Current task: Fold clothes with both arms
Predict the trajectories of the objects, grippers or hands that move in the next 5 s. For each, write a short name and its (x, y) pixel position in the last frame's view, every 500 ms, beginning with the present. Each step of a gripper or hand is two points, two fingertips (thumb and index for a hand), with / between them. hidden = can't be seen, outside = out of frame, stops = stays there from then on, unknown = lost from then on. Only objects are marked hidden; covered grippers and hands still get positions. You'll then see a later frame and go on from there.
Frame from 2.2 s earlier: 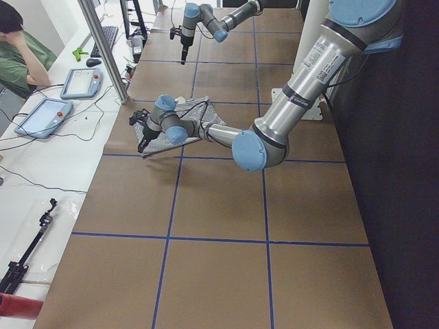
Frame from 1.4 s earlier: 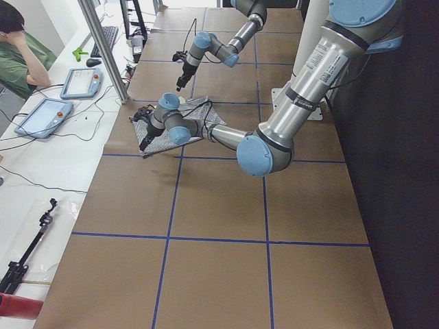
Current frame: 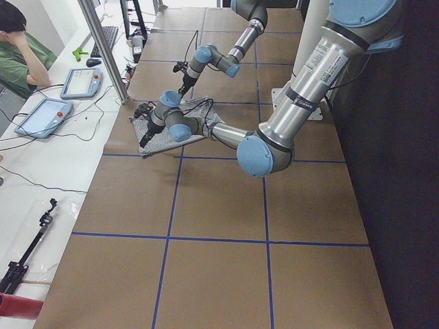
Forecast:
striped shirt: (176, 126) (184, 119) (193, 112) (197, 107) (200, 104) stops
robot's left gripper: (143, 147)/(152, 136) (144, 145)/(153, 135) (144, 144)/(154, 134) (146, 144)/(155, 133) (146, 143)/(156, 133) (146, 143)/(156, 132) (146, 143)/(156, 132) (147, 143)/(156, 132) (148, 142)/(157, 131) stops
robot's right gripper: (180, 99)/(180, 99) (184, 96)/(184, 96) (202, 90)/(202, 90) (211, 85)/(211, 84) (214, 84)/(215, 83) (221, 85)/(223, 78) (230, 91)/(228, 81) (236, 93)/(232, 84) (240, 94)/(235, 88) (236, 90)/(235, 89) (234, 90)/(233, 88)

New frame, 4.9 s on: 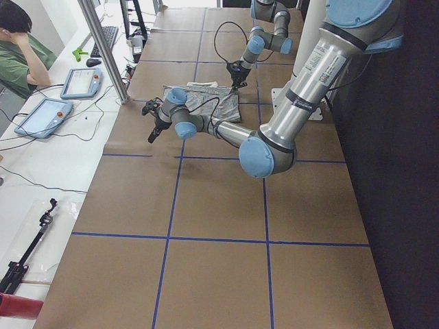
person's hand: (8, 36)/(3, 30) (7, 36)/(2, 32) (7, 36)/(1, 32) (8, 36)/(4, 31) (11, 35)/(9, 30) (13, 34)/(14, 28) (16, 36)/(11, 34) (17, 38)/(10, 38) stops
robot's right gripper: (234, 90)/(233, 88) (234, 90)/(232, 87) (234, 90)/(232, 88) (233, 89)/(232, 88) (232, 85)/(232, 85) (239, 82)/(239, 82) (242, 84)/(241, 81) (232, 84)/(227, 74) (229, 88)/(225, 77) (230, 88)/(226, 77) (225, 82)/(221, 71)

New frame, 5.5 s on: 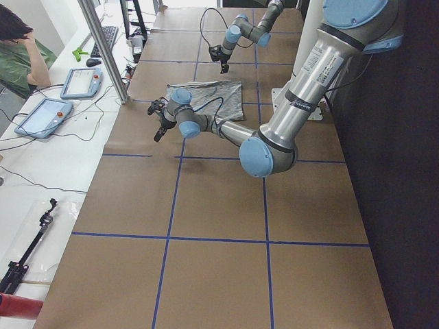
person's hand: (20, 40)/(14, 40) (21, 40)/(15, 40) (23, 40)/(17, 40) (25, 40)/(20, 40) (27, 40)/(22, 40) (28, 40)/(23, 40) (29, 40)/(24, 40) (29, 40)/(24, 40) (30, 39)/(27, 39) (32, 39)/(29, 38) (32, 39)/(30, 37)
robot's left gripper: (157, 141)/(165, 130) (157, 141)/(165, 130) (157, 141)/(165, 130) (157, 141)/(165, 130) (157, 141)/(165, 130) (157, 141)/(166, 130) (158, 133)/(167, 122) (173, 119)/(180, 106) (204, 113)/(208, 99) (228, 115)/(228, 101) (239, 120)/(238, 112)
robot's right gripper: (222, 74)/(217, 63) (212, 81)/(208, 69) (207, 88)/(204, 76) (207, 88)/(204, 77) (204, 78)/(201, 67) (202, 71)/(198, 60) (198, 75)/(196, 65) (198, 75)/(198, 68) (213, 74)/(214, 70) (227, 75)/(230, 73) (228, 75)/(232, 74)

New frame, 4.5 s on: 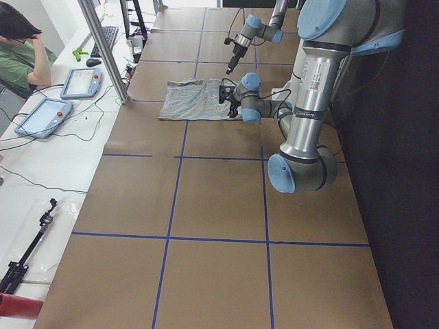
robot's left gripper: (229, 115)/(229, 101) (239, 120)/(238, 113) (243, 119)/(242, 112) (242, 118)/(241, 111) (242, 119)/(240, 112) (242, 120)/(241, 113) (242, 116)/(242, 116) stops
robot's right gripper: (227, 75)/(230, 73) (228, 75)/(232, 74) (228, 74)/(232, 73) (228, 74)/(232, 74) (228, 74)/(232, 74) (228, 75)/(232, 74) (229, 75)/(233, 74) (232, 78)/(236, 77) (234, 86)/(239, 83) (233, 86)/(239, 81) (230, 84)/(236, 79)

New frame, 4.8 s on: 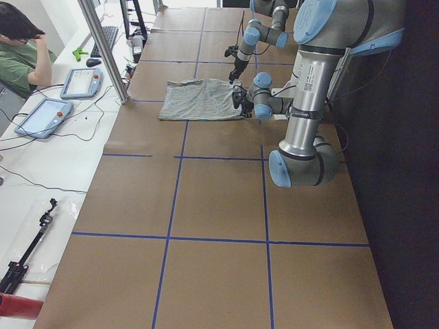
robot's right gripper: (231, 84)/(237, 80) (229, 86)/(234, 81) (229, 90)/(235, 84) (232, 92)/(237, 86) (232, 91)/(237, 86) (232, 91)/(237, 85) (232, 91)/(237, 86) (233, 91)/(236, 86) stops

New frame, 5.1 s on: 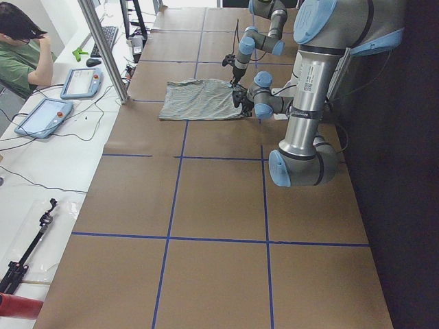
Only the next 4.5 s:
striped shirt: (202, 100) (203, 99) (208, 99) (215, 99) (214, 101) (210, 103) stops
person's hand: (40, 39)/(42, 35) (39, 39)/(41, 35) (39, 39)/(41, 35) (40, 39)/(42, 35) (49, 40)/(54, 38) (41, 34)/(49, 33) (21, 33)/(23, 30) (8, 38)/(3, 33) stops
robot's left gripper: (242, 114)/(242, 114) (243, 110)/(243, 110) (251, 92)/(251, 92) (254, 85)/(253, 85) (231, 87)/(231, 87) (212, 92)/(212, 92) (196, 104)/(196, 103) (193, 111)/(193, 111) (192, 112)/(194, 105) (192, 113)/(196, 100)
robot's right gripper: (234, 89)/(234, 88) (233, 86)/(234, 86) (243, 74)/(243, 74) (247, 70)/(248, 69) (229, 69)/(229, 69) (208, 77)/(209, 77) (199, 85)/(199, 84) (198, 87)/(198, 86) (194, 90)/(198, 84) (202, 97)/(205, 87)

